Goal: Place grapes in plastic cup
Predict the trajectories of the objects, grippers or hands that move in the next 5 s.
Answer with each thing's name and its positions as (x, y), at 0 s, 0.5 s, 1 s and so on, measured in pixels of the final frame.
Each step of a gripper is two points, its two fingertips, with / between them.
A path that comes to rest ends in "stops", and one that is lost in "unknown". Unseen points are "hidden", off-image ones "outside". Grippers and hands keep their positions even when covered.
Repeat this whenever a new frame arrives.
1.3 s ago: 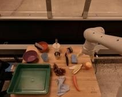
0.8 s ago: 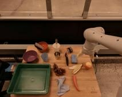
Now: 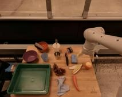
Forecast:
robot's right gripper: (79, 57)/(93, 60) (79, 57)/(93, 60) (77, 59)/(91, 61) (64, 66)/(77, 65) (58, 71)/(71, 68) (58, 72)/(70, 69) (56, 73)/(67, 69) (55, 72)/(66, 68) (55, 72)/(66, 68) (58, 72)/(63, 70) (62, 71)/(62, 70)

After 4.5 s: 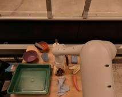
bunch of dark red grapes: (59, 71) (60, 72) (63, 72) (65, 70) (65, 62) (59, 56) (52, 53) (48, 54) (45, 56) stops
robot's right gripper: (58, 72)/(63, 70) (62, 71)/(62, 70) (65, 70)/(65, 69) (65, 68)/(66, 68) (65, 60)/(66, 60) (60, 53)/(61, 53) (52, 50)/(53, 50) (47, 52)/(48, 51) (45, 53)/(46, 53) (43, 54)/(48, 52) (41, 54)/(49, 51)

